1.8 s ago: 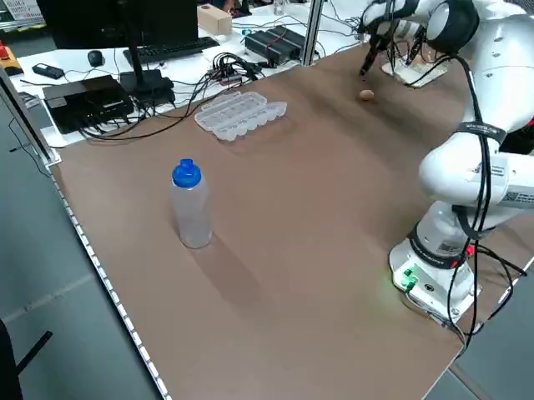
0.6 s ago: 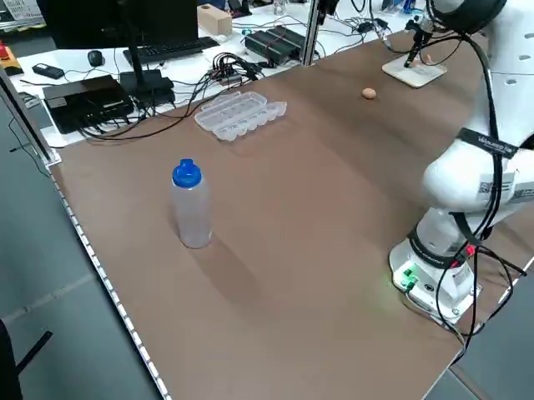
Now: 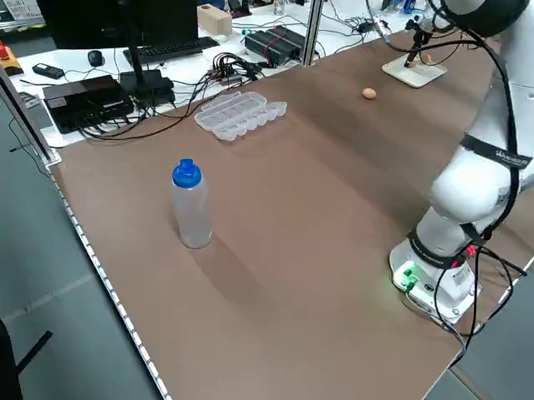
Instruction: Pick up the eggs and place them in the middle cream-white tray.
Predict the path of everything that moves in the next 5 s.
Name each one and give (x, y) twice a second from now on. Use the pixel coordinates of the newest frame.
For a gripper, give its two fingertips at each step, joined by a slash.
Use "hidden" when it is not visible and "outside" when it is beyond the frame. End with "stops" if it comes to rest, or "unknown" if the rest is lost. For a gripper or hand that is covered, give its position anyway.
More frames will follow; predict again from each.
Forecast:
black robot gripper: (406, 67)/(410, 62) (406, 67)/(410, 62) (406, 67)/(410, 62) (405, 66)/(409, 62) (404, 66)/(408, 61) (402, 65)/(407, 60) (395, 69)/(400, 65) (383, 77)/(389, 73) (372, 86)/(377, 82) (366, 92)/(372, 88) (365, 95)/(371, 90)

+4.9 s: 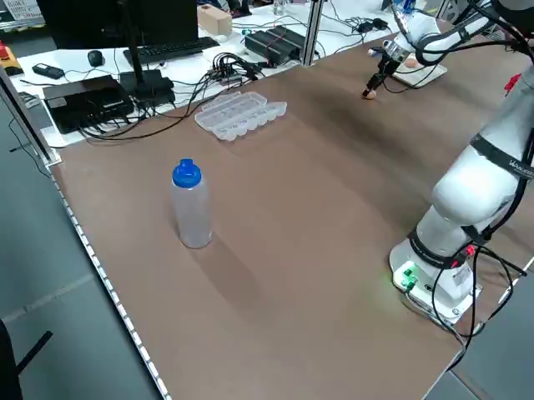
brown egg: (368, 94) (373, 89) (378, 83) (385, 76) (400, 64) (406, 68) stops
black robot gripper: (364, 96)/(370, 91) (368, 91)/(375, 85) (372, 86)/(379, 80) (379, 79)/(385, 73) (395, 68)/(401, 61) (400, 72)/(406, 65) stops

